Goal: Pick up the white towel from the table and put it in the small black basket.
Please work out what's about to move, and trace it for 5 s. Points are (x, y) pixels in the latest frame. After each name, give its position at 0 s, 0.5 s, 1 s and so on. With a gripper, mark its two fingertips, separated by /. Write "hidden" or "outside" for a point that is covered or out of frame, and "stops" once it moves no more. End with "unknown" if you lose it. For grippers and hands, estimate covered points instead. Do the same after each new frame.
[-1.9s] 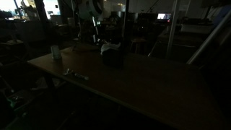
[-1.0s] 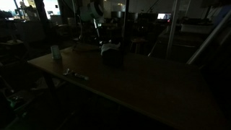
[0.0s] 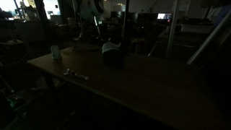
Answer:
white towel: (111, 47) (113, 44) (114, 42) (114, 41) (114, 41) (114, 42) (113, 44) (112, 45) (111, 47) (110, 47) (112, 46)
gripper: (108, 49)/(107, 49) (111, 43)/(110, 43) (113, 40)/(112, 40) (114, 39)/(112, 40) (113, 38)/(112, 39) (116, 40)/(115, 41) (114, 43)/(113, 43) (111, 47)/(109, 47) (111, 51)/(110, 51) (110, 50)/(108, 50) (114, 41)/(106, 40)

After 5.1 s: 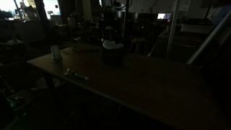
small black basket: (113, 55) (113, 55) (113, 55) (110, 55) (107, 56) (104, 55) (102, 55) (100, 54) stops
gripper: (115, 36)/(106, 36) (115, 29)/(107, 30) (113, 39)/(112, 39) (111, 44)/(111, 44) (109, 52)/(109, 52) (101, 54)/(101, 54) (99, 51)/(99, 51) (101, 40)/(101, 40) (97, 37)/(97, 37) (96, 40)/(96, 40) (95, 45)/(95, 45)

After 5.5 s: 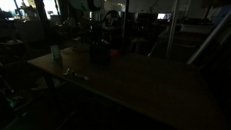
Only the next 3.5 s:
gripper: (96, 47)/(96, 47) (97, 48)/(97, 48) (99, 51)/(99, 51) (100, 53)/(100, 53) (98, 56)/(98, 56) (98, 54)/(98, 54) (101, 38)/(101, 38) (104, 23)/(103, 23)

